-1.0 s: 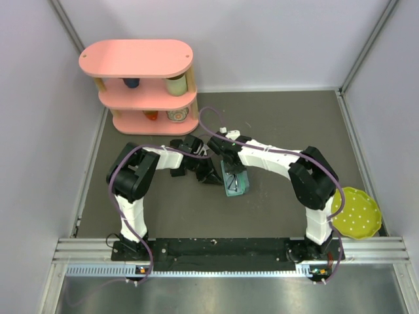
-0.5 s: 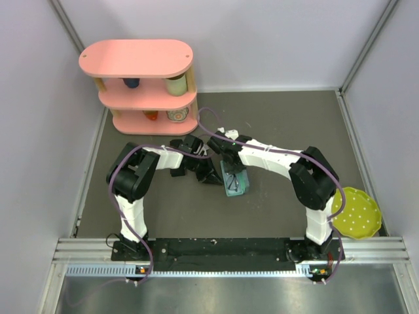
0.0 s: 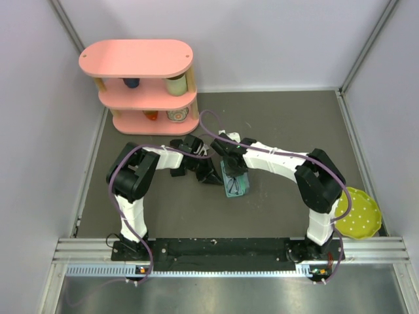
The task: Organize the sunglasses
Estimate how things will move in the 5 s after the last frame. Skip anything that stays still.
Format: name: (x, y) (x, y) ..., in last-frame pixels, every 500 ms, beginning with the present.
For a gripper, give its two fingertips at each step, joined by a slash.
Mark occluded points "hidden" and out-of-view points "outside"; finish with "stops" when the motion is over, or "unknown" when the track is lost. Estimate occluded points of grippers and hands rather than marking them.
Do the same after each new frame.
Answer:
blue-grey glasses case: (235, 179) (236, 179) (236, 178) (235, 177) (235, 175) (235, 176) (228, 173) (214, 165) (201, 156) (197, 153) (197, 152)
robot's left gripper: (223, 183)/(223, 183) (223, 183)/(223, 183) (223, 183)/(223, 183) (224, 183)/(225, 182) (224, 183)/(225, 182) (217, 179)/(218, 178) (182, 159)/(190, 155) (159, 161)/(171, 155) (150, 165)/(167, 158) (140, 156)/(162, 149) (132, 152)/(156, 148)
robot's right gripper: (234, 175)/(234, 175) (229, 176)/(237, 175) (230, 158)/(239, 158) (256, 165)/(256, 165) (240, 169)/(240, 169) (227, 173)/(235, 174) (225, 183)/(245, 177) (214, 179)/(228, 175) (187, 159)/(207, 158) (209, 138)/(233, 137) (261, 154)/(286, 155)

